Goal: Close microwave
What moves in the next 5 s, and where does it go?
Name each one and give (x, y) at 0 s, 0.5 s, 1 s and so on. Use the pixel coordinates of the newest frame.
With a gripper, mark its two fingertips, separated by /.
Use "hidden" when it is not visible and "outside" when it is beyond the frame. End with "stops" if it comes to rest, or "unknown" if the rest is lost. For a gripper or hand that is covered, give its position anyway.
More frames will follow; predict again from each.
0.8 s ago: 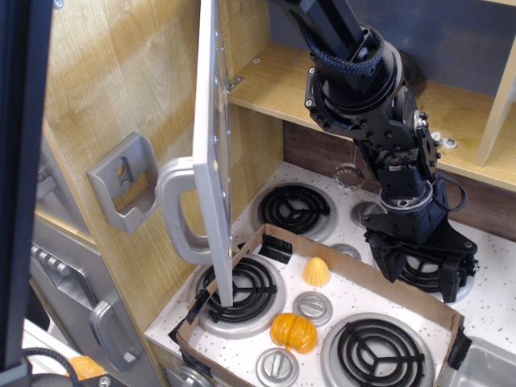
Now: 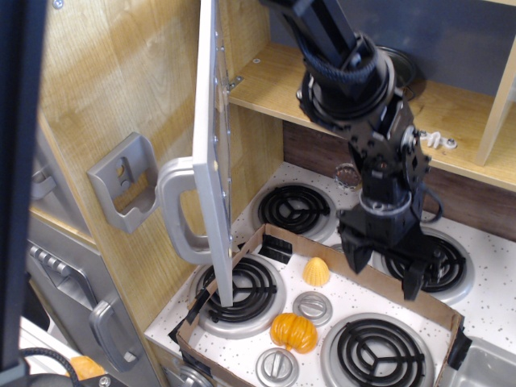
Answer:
gray microwave door: (212, 133) (212, 133) (212, 133) (212, 133) (212, 133) (212, 133) (231, 131) (273, 116) (315, 101) (342, 87) (354, 73)
black robot gripper: (356, 271)/(410, 298) (325, 183)/(376, 218) (275, 96)/(320, 133) (210, 37)/(252, 77) (147, 15)/(186, 56) (125, 63)/(162, 103) (156, 127)/(192, 164) (211, 119)/(247, 154) (266, 112)/(302, 143) (302, 102)/(338, 131) (327, 88)/(362, 117)

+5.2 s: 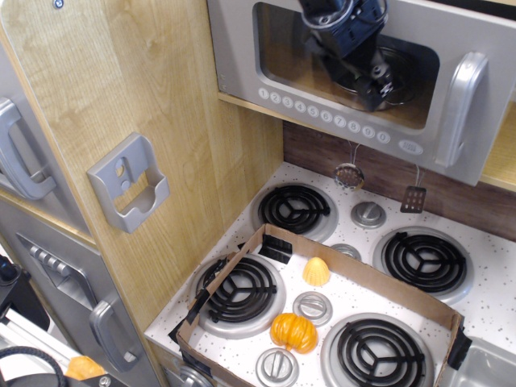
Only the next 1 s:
black robot gripper: (337, 81)/(372, 110) (345, 75)/(382, 104) (347, 75)/(384, 104)

